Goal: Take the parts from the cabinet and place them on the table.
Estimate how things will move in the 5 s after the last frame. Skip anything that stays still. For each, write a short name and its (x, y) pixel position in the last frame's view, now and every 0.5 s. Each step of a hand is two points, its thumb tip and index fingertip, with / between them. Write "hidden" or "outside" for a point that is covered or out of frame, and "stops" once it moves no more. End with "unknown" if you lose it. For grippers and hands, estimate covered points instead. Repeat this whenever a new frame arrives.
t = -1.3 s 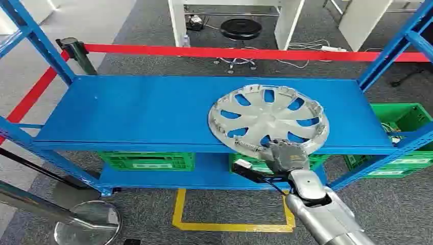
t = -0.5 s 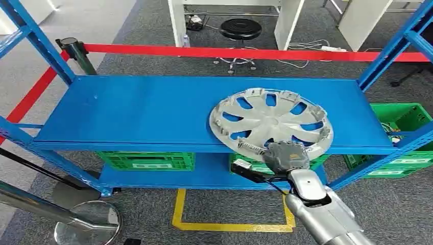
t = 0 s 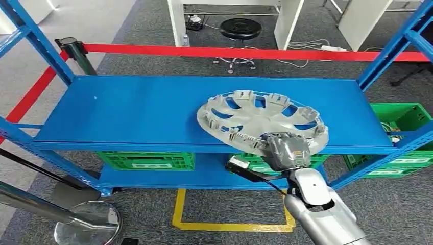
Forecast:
grey plastic hubcap: (262, 125) (243, 121) (224, 117) (204, 114) (201, 114) (200, 119) (199, 123) (196, 123) (196, 122) (193, 120) (192, 118)
right robot hand: (262, 140)/(265, 135) (260, 136)/(269, 135) (258, 132)/(273, 134) (256, 128)/(277, 133) (256, 128)/(277, 134) (248, 130)/(267, 133) (242, 132)/(258, 134) (242, 132)/(256, 130) (243, 132)/(255, 127) (241, 129)/(252, 123) (239, 127)/(249, 120)

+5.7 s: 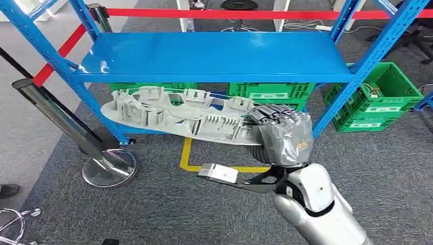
right robot hand: (237, 125)/(246, 117) (238, 125)/(248, 118) (237, 125)/(246, 116) (236, 124)/(245, 115) (236, 123)/(244, 114) (235, 124)/(243, 115) (234, 122)/(241, 114) (231, 122)/(237, 113) (229, 121)/(233, 113) (226, 120)/(227, 112) (224, 121)/(225, 113)

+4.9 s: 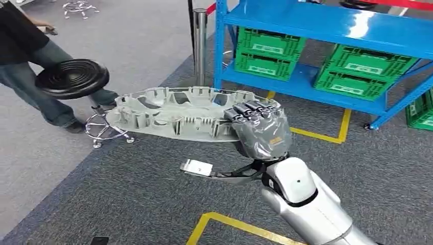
grey plastic hubcap: (194, 115) (194, 116) (195, 116) (197, 116) (199, 116) (202, 118) (213, 122) (225, 127) (233, 129) (239, 129) (239, 129)
right robot hand: (225, 121)/(225, 113) (223, 121)/(223, 113) (222, 121)/(222, 112) (223, 120)/(222, 110) (225, 120)/(224, 110) (228, 122)/(227, 112) (236, 125)/(236, 117) (246, 130)/(246, 122) (252, 132)/(253, 124) (258, 132)/(259, 125) (258, 132)/(259, 126)
standing person's hand: (53, 28)/(54, 32) (113, 19)/(115, 24) (171, 15)/(172, 20) (227, 14)/(228, 20) (288, 17)/(289, 23) (355, 25)/(356, 31) outside outside outside outside outside

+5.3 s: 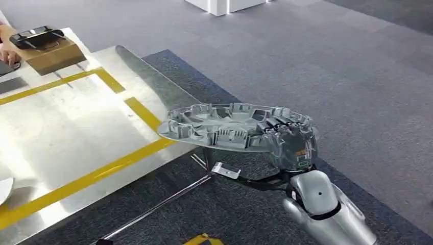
grey plastic hubcap: (238, 129) (240, 129) (240, 129) (258, 140) (266, 140) (273, 141) (277, 137) (295, 132) (331, 128) (347, 127) (334, 119)
white curved plastic cover: (1, 192) (5, 186) (10, 184) (19, 173) (58, 153) (96, 133) (110, 126) (120, 125) stops
right robot hand: (258, 132)/(258, 126) (258, 131)/(258, 125) (259, 132)/(260, 126) (276, 147)/(279, 141) (278, 147)/(280, 142) (279, 148)/(281, 143) (286, 146)/(289, 141) (301, 146)/(305, 142) (334, 143)/(339, 139) (343, 141)/(349, 137) (319, 131)/(324, 127)
right hand of seated person: (1, 58)/(5, 64) (28, 49)/(32, 55) (42, 45)/(46, 51) (77, 43)/(81, 49) (136, 36)/(139, 42) (196, 28)/(198, 35) (218, 28)/(219, 34) (226, 27)/(227, 32) stops

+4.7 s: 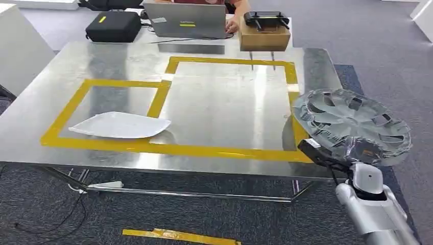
grey plastic hubcap: (351, 127) (322, 113) (301, 111) (289, 109) (262, 109) (246, 110) (245, 109) (244, 108) (241, 105) (229, 99) (218, 99)
right robot hand: (345, 141)/(350, 137) (302, 124)/(306, 120) (281, 125)/(286, 120) (272, 124)/(276, 118) (247, 122)/(251, 117) (235, 122)/(237, 117) (237, 122)/(239, 111) (238, 123)/(242, 106) (234, 123)/(242, 102) (218, 117)/(231, 93) (208, 108)/(222, 79)

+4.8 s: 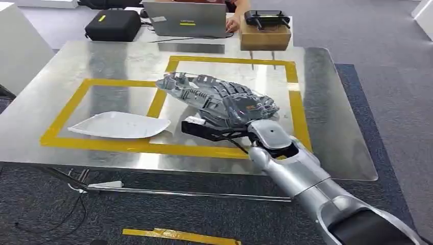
grey plastic hubcap: (217, 97) (219, 102) (221, 107) (223, 111) (223, 111) (227, 112) (245, 115) (274, 123) (331, 138) (371, 157) (407, 192)
white curved plastic cover: (120, 125) (120, 125) (120, 125) (120, 125) (121, 126) (125, 126) (142, 125) (170, 122) (223, 125) (248, 127) (303, 142)
right robot hand: (202, 112)/(215, 85) (218, 102)/(233, 72) (233, 91)/(250, 59) (245, 85)/(264, 51) (244, 93)/(262, 61) (244, 94)/(261, 63) (240, 97)/(258, 68) (237, 94)/(254, 67) (242, 99)/(258, 68) (234, 99)/(249, 68) (234, 99)/(249, 68)
right hand of seated person: (225, 26)/(227, 32) (225, 26)/(227, 32) (225, 26)/(227, 32) (225, 26)/(227, 32) (225, 26)/(227, 32) (230, 25)/(231, 31) (253, 26)/(254, 32) (299, 31)/(298, 37) (373, 46)/(371, 52) (428, 64)/(426, 69) outside
left hand of seated person: outside outside outside outside outside (148, 10)/(143, 12) (171, 10)/(166, 12) (218, 12)/(213, 13) (289, 15)/(283, 14) (343, 22)/(336, 21) outside

